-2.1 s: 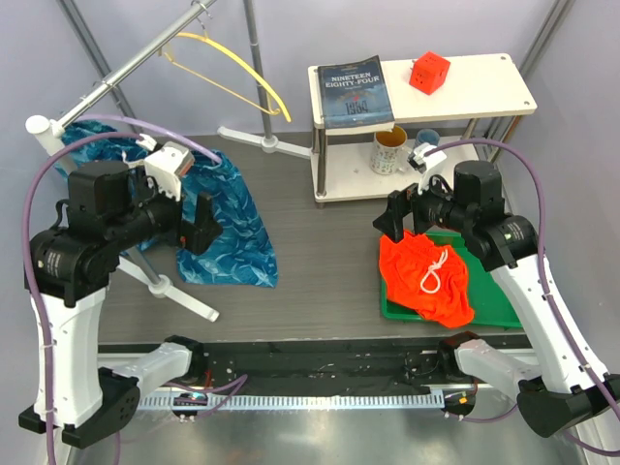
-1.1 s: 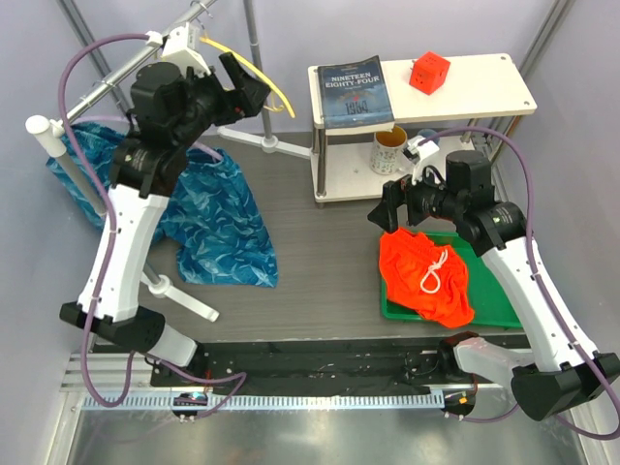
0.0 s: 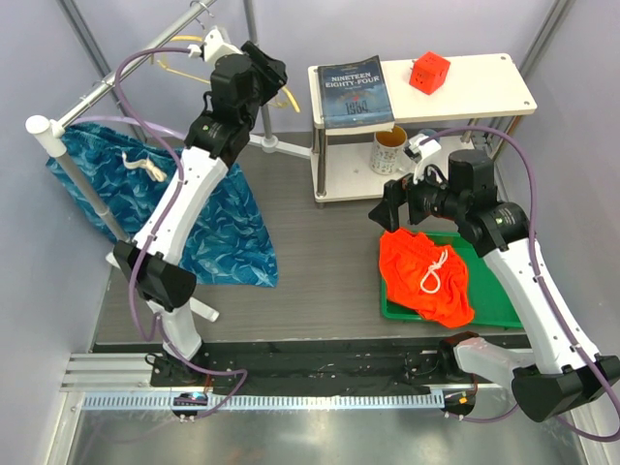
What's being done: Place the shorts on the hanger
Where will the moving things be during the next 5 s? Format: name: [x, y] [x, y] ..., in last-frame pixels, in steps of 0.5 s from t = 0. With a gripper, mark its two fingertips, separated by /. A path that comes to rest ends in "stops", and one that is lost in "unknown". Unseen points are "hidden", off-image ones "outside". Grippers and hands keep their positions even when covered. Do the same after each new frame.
yellow hanger: [224, 64] [211, 56] [183, 49] [200, 84] [242, 103] [278, 93] [316, 148] [317, 217] [317, 259] [316, 271] [327, 270]
robot's left gripper: [268, 75]/[281, 63] [270, 70]/[270, 69] [243, 51]/[243, 51] [240, 76]/[240, 76] [287, 114]/[288, 114] [317, 131]/[318, 131] [305, 201]/[305, 202] [282, 278]/[282, 279] [276, 308]/[276, 309] [276, 315]/[276, 315] [258, 261]/[264, 290]
robot's right gripper: [371, 214]/[398, 197] [374, 211]/[401, 192] [374, 211]/[402, 192] [374, 209]/[401, 189] [372, 206]/[399, 187] [375, 204]/[403, 184] [391, 186]/[423, 153] [394, 216]/[415, 171] [390, 257]/[391, 210] [345, 269]/[338, 245] [349, 259]/[349, 257]

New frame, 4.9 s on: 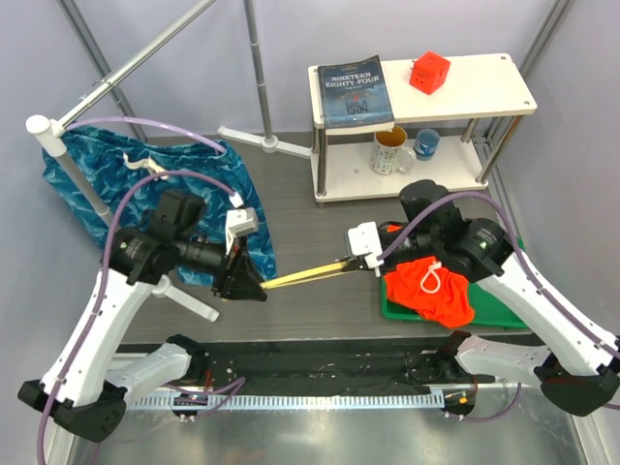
yellow hanger: [325, 271] [335, 267] [347, 269] [353, 272] [367, 264] [419, 232] [425, 195] [425, 178] [423, 164] [417, 147] [391, 234]
orange shorts: [425, 277] [425, 277] [425, 277] [425, 277] [425, 277] [425, 277] [425, 277] [425, 277] [400, 251] [369, 238] [354, 266]
robot's left gripper: [267, 289]/[268, 297] [265, 226]/[274, 268] [317, 237]/[319, 265] [327, 261]/[327, 271] [316, 236]/[322, 263] [307, 189]/[325, 197] [372, 230]/[392, 239] [394, 237]/[394, 237] [376, 197]/[376, 197] [328, 162]/[328, 163] [269, 275]/[269, 276]
robot's right gripper: [342, 264]/[342, 262] [355, 259]/[355, 257] [353, 264]/[353, 262] [360, 266]/[361, 264] [366, 263]/[367, 260] [424, 226]/[426, 225] [443, 189]/[446, 188] [440, 186]/[443, 185] [438, 172]/[440, 171] [437, 153]/[440, 152] [393, 242]/[394, 239]

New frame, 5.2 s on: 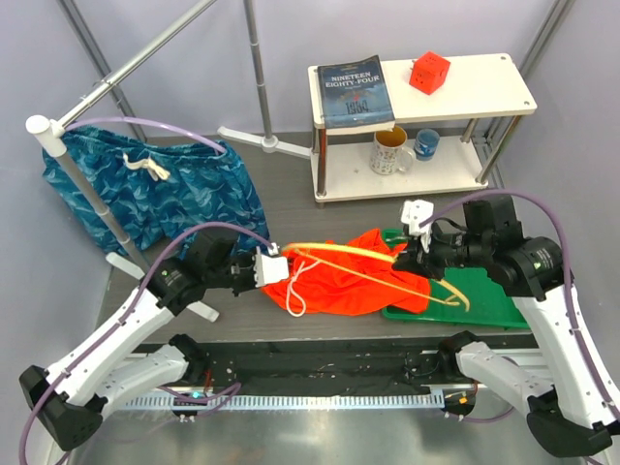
yellow hanger: [382, 267] [384, 276] [379, 266] [357, 259] [344, 246] [339, 240] [342, 243] [345, 246] [343, 252] [328, 276] [313, 329]
orange shorts: [349, 277] [349, 277] [350, 277] [351, 278] [340, 275] [333, 275] [335, 278] [336, 280] [337, 281] stops
robot's left gripper: [269, 275]/[269, 275] [270, 279]/[270, 279] [272, 280]/[272, 280] [279, 267]/[279, 267] [289, 221]/[289, 221] [294, 237]/[294, 244] [291, 234]/[293, 245] [290, 242]/[291, 249] [295, 252]/[295, 256] [276, 275]/[276, 279] [268, 307]/[266, 311]
robot's right gripper: [394, 263]/[395, 260] [396, 270]/[395, 267] [390, 260]/[390, 257] [373, 253]/[373, 250] [354, 223]/[354, 221] [346, 234]/[346, 231] [345, 236]/[345, 234] [340, 243]/[340, 241] [336, 247]/[335, 244] [342, 263]/[346, 221] [333, 242]/[344, 228]

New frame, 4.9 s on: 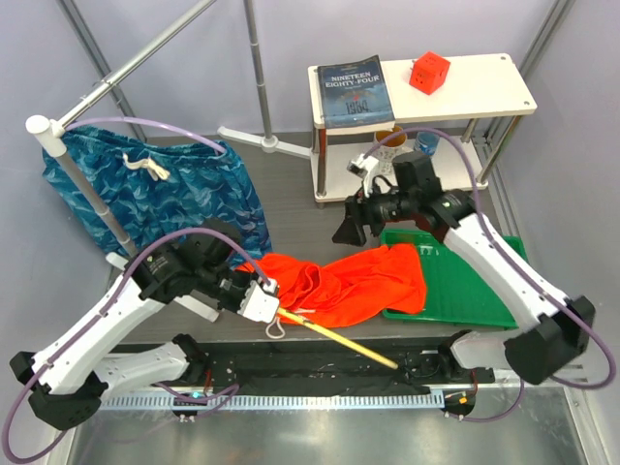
yellow hanger: [314, 327] [310, 338] [311, 333] [317, 312] [309, 270] [304, 255] [304, 248] [304, 237] [295, 242] [286, 248] [290, 253]
orange shorts: [338, 286] [341, 288] [341, 289] [339, 287] [336, 280] [331, 278] [326, 275] [323, 271] [319, 273] [314, 276] [313, 278]
robot's left gripper: [268, 305]/[266, 309] [271, 318]/[269, 322] [271, 317]/[269, 321] [268, 304]/[267, 308] [245, 276]/[246, 280] [239, 282]/[240, 286] [240, 273]/[241, 277] [243, 259]/[244, 263] stops
robot's right gripper: [333, 239]/[345, 225] [319, 268]/[328, 252] [315, 284]/[321, 267] [328, 269]/[328, 268] [368, 242]/[368, 242] [391, 232]/[391, 232] [395, 226]/[395, 226] [396, 216]/[396, 216] [374, 224]/[374, 224] [359, 224]/[373, 204] [326, 255]/[327, 223]

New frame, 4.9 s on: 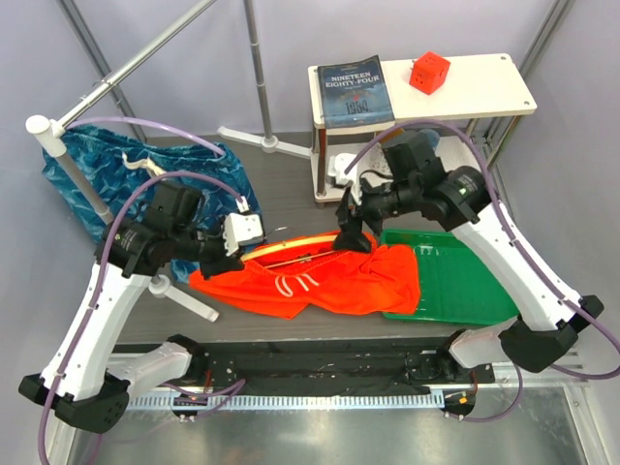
yellow hanger: [289, 252] [293, 255] [302, 256] [306, 255] [306, 254] [305, 255] [308, 248] [321, 206] [318, 185] [346, 186] [325, 177]
orange shorts: [313, 277] [313, 280] [317, 283] [319, 283] [319, 283] [319, 284] [319, 281] [326, 252] [333, 232] [348, 226] [343, 225]
robot's left gripper: [244, 262]/[244, 266] [245, 265]/[245, 269] [241, 258]/[243, 268] [237, 257]/[239, 267] [248, 254]/[249, 255] [236, 257]/[236, 257] [239, 230]/[249, 250] [270, 184]/[284, 195] [290, 172]/[302, 168] [283, 165]/[296, 164] [286, 163]/[298, 161]
robot's right gripper: [332, 247]/[335, 216] [327, 256]/[325, 241] [334, 256]/[333, 252] [345, 255]/[345, 251] [345, 257]/[345, 253] [346, 257]/[346, 252] [350, 253]/[351, 249] [353, 230]/[356, 228] [337, 203]/[340, 201] [372, 209]/[375, 207] [342, 190]/[346, 189]

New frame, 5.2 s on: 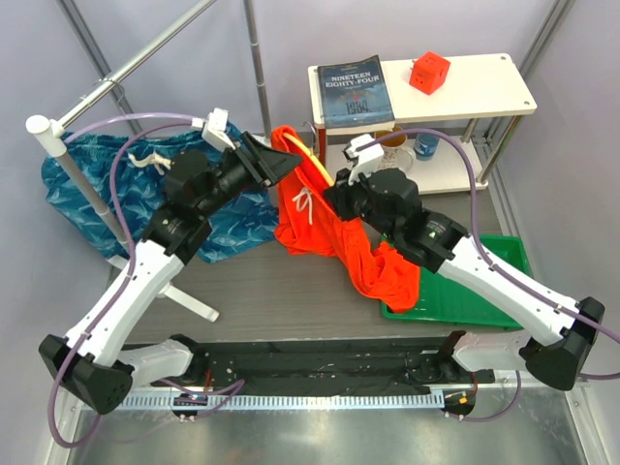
yellow hanger: [312, 171] [301, 148] [297, 136] [285, 116] [256, 91] [227, 60] [201, 52] [203, 60] [205, 66] stops
orange shorts: [339, 225] [333, 210] [330, 200] [312, 181] [278, 154] [246, 121] [226, 115] [230, 119] [235, 123] stops
robot's left gripper: [290, 161]/[300, 156] [306, 161]/[314, 155] [314, 147]/[317, 144] [309, 109]/[309, 109] [282, 86]/[282, 86] [253, 36]/[253, 36] [223, 32]/[223, 31] [223, 48]/[225, 38] [205, 69]/[214, 30] [212, 87]/[228, 53] [253, 80]/[282, 64]
robot's right gripper: [327, 190]/[331, 188] [312, 172]/[316, 171] [305, 163]/[308, 162] [300, 145]/[326, 138] [342, 128]/[378, 120] [355, 133]/[392, 124] [352, 136]/[390, 127] [352, 137]/[390, 128] [351, 139]/[388, 129] [349, 143]/[386, 133] [348, 146]/[385, 135]

